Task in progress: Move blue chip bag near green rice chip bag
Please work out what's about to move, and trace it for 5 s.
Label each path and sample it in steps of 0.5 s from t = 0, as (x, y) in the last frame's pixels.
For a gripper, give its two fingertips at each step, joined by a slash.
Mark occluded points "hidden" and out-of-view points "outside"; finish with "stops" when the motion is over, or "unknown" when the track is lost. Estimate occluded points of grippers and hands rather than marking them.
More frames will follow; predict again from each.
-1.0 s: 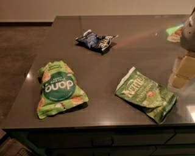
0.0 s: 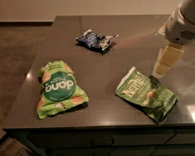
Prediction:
blue chip bag: (96, 41) (96, 41) (96, 41) (96, 41) (96, 41) (96, 41) (95, 41) (95, 41) (97, 38) (92, 43) (85, 46)
robot gripper with yellow fingers: (157, 76)/(159, 32) (144, 65)/(152, 28) (130, 54)/(142, 24) (117, 53)/(129, 27) (104, 52)/(115, 30) (96, 51)/(106, 34) (97, 50)/(104, 39) (98, 48)/(103, 41) (102, 44)/(104, 41) (100, 44)/(101, 41) (96, 48)/(96, 44)

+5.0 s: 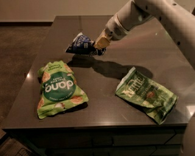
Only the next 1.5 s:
blue chip bag: (85, 46) (80, 51) (78, 55) (77, 57)
robot gripper with yellow fingers: (96, 48)/(96, 44) (93, 53)/(93, 49) (91, 56)/(91, 53) (90, 58)/(89, 54)

